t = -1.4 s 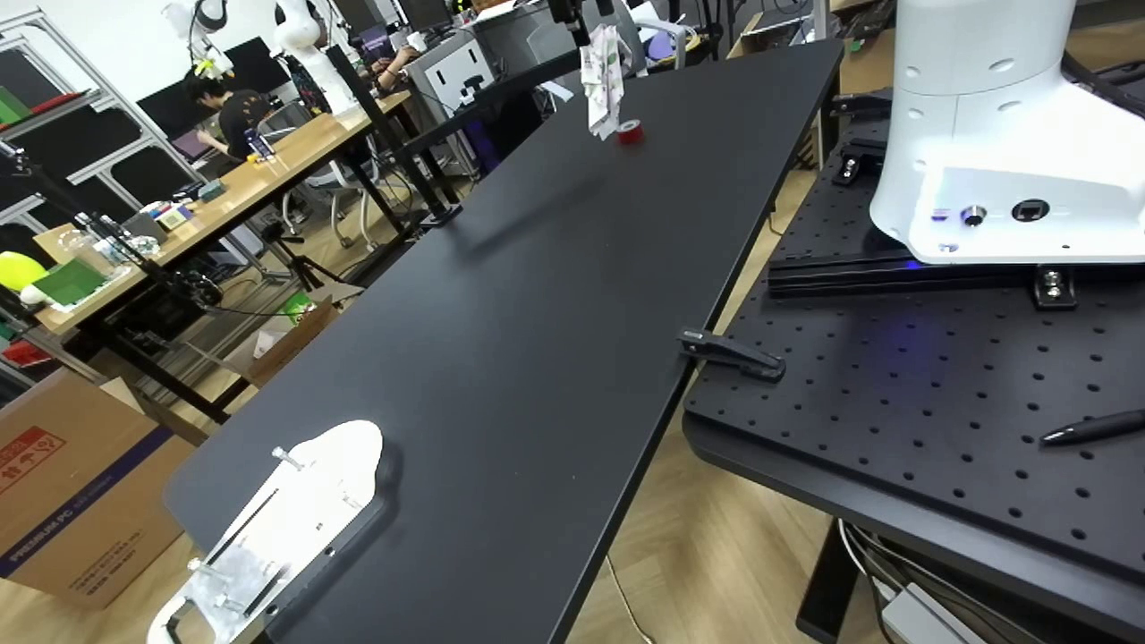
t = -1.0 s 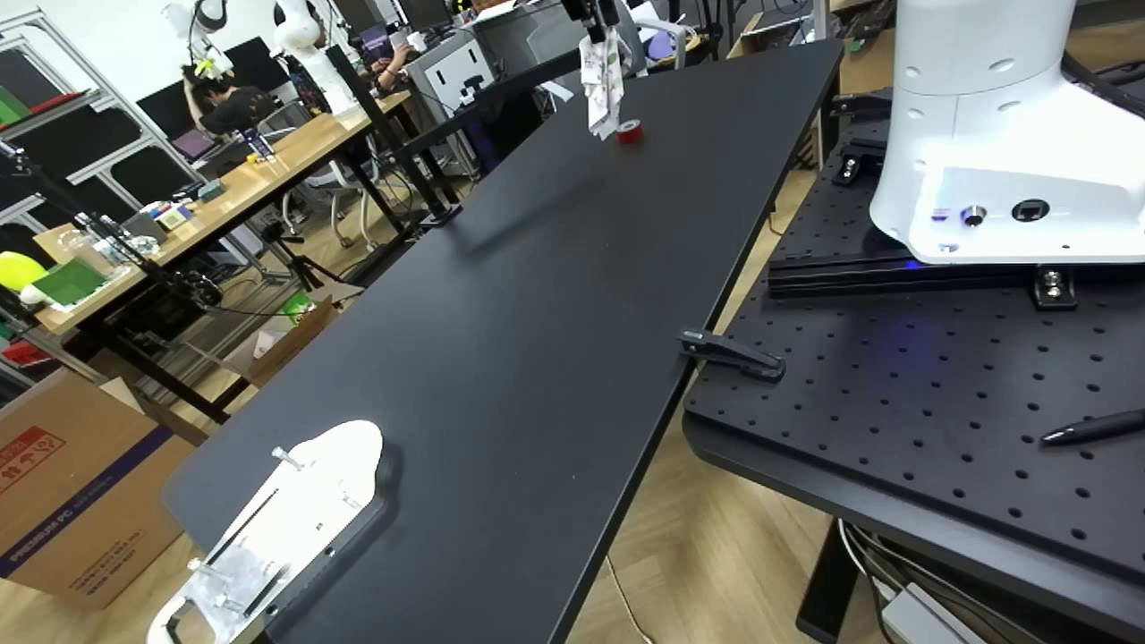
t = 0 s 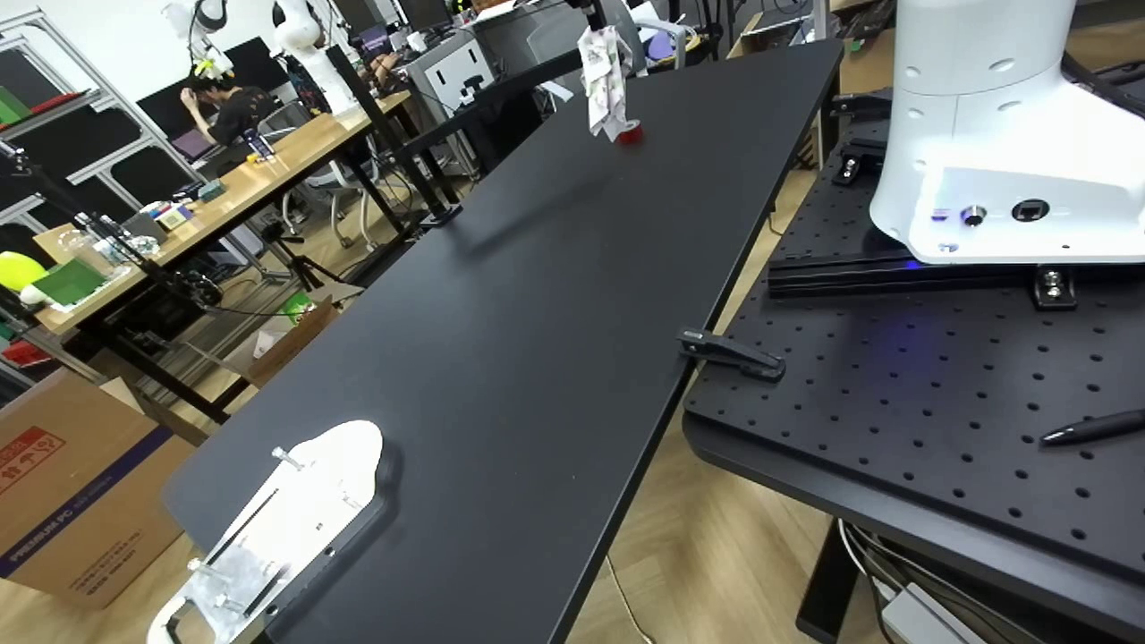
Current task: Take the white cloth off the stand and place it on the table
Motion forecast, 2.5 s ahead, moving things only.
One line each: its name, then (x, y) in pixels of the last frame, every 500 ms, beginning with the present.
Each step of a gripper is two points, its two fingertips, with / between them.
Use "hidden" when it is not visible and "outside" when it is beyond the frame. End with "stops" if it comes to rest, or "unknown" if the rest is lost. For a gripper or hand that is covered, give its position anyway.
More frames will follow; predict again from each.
white patterned cloth: (605, 82) (592, 127) (579, 172) (572, 209) (585, 232) (599, 254)
black robot gripper: (596, 30)/(603, 27) (575, 67)/(581, 62) (554, 103)/(560, 98) (544, 140)/(551, 134) (549, 160)/(555, 146) (547, 165)/(553, 141)

